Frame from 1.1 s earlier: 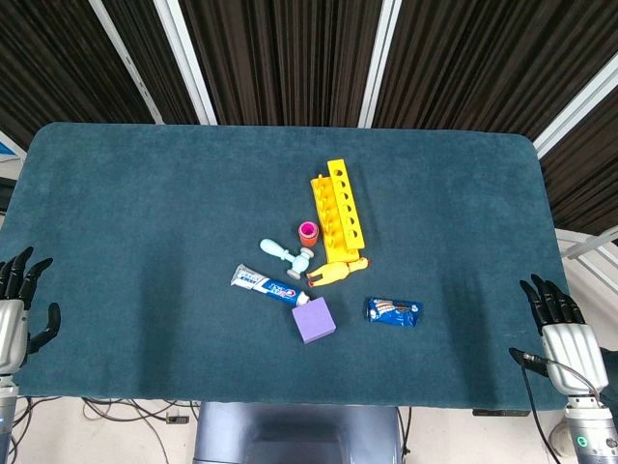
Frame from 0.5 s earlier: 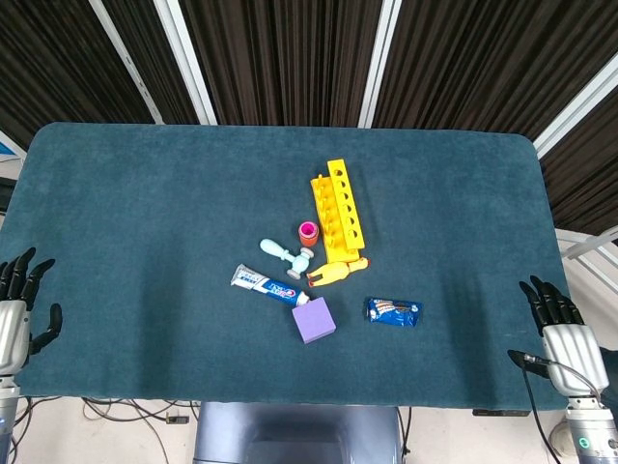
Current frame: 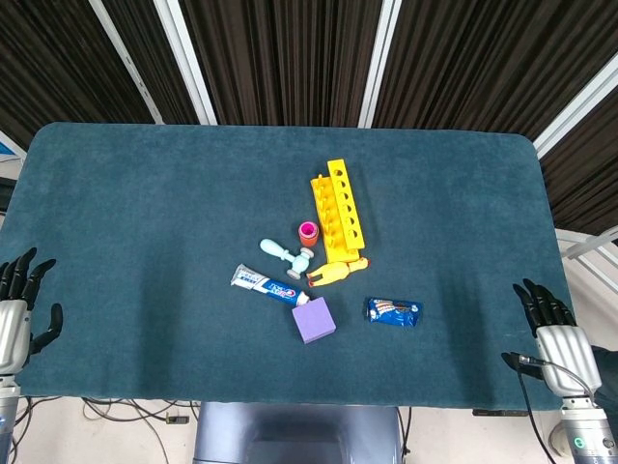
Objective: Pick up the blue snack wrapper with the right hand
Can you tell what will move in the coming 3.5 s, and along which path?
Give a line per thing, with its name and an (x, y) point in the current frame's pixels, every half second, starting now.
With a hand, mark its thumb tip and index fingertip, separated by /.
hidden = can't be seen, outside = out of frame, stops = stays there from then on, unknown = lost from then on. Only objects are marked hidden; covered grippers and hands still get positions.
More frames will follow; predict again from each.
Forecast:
blue snack wrapper: (394, 312) (394, 312) (394, 312) (394, 312) (392, 312) (388, 312) (399, 288) (434, 266)
right robot hand: (502, 355)/(514, 285) (475, 356)/(476, 286) (428, 349)/(419, 283) (394, 346)/(384, 288) (388, 334)/(382, 292) (386, 320)/(380, 299) (403, 288)/(398, 274) (439, 263)/(436, 247)

